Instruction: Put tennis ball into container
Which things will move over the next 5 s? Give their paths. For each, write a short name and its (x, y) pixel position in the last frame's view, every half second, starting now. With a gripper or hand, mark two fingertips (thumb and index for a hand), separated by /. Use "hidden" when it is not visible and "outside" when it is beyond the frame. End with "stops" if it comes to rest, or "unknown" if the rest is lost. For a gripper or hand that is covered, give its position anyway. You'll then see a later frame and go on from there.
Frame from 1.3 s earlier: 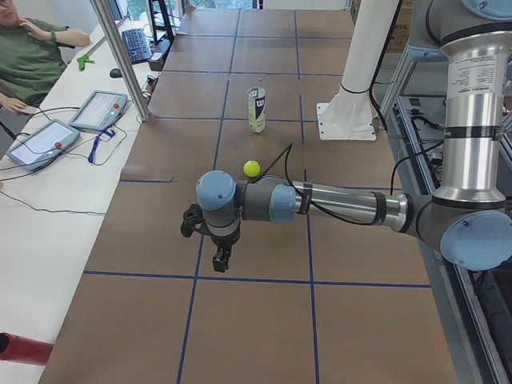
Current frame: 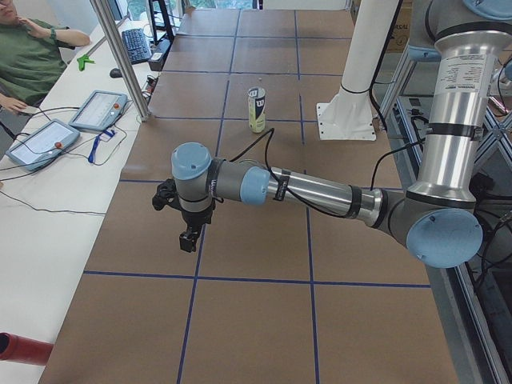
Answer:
yellow tennis ball: hidden hidden hidden hidden (252, 169) (252, 169) (252, 169) (252, 154) (251, 135) (251, 118) (252, 105)
black robot gripper: (186, 251)/(193, 249) (191, 235)/(197, 232) (202, 216)/(206, 213) (226, 194)/(230, 189) (250, 173)/(253, 166) (251, 176)/(253, 166) (253, 179)/(253, 166) (254, 164)/(253, 151) (255, 144)/(253, 131) (255, 126)/(254, 114) (256, 113)/(253, 101)

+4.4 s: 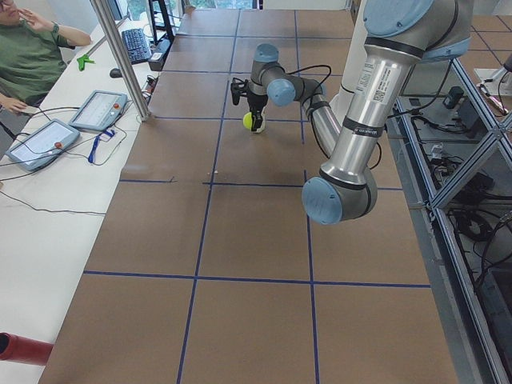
yellow tennis ball: (251, 121) (252, 108) (252, 95) (253, 86) (256, 95) stops
black robot gripper: (255, 130)/(254, 117) (256, 116)/(253, 104) (257, 102)/(253, 91) (258, 91)/(253, 80) (261, 91)/(254, 80) (259, 94)/(257, 84) (234, 118)/(236, 111) (209, 164)/(208, 158) (201, 221)/(203, 216) (209, 261)/(213, 256) (222, 284)/(226, 279)

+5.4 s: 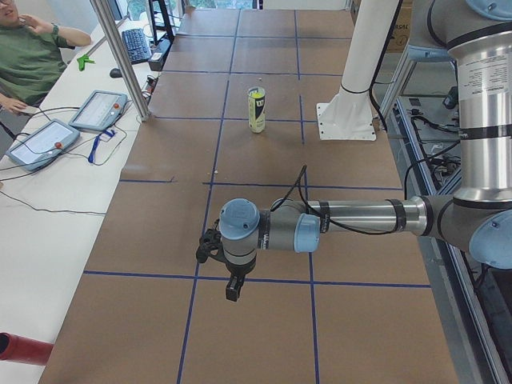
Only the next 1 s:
human hand on the left: (26, 105)/(23, 112) (26, 92)/(29, 99) (26, 79)/(35, 86)
human hand on the right: (24, 25)/(18, 17) (31, 31)/(26, 27) (38, 37)/(34, 37)

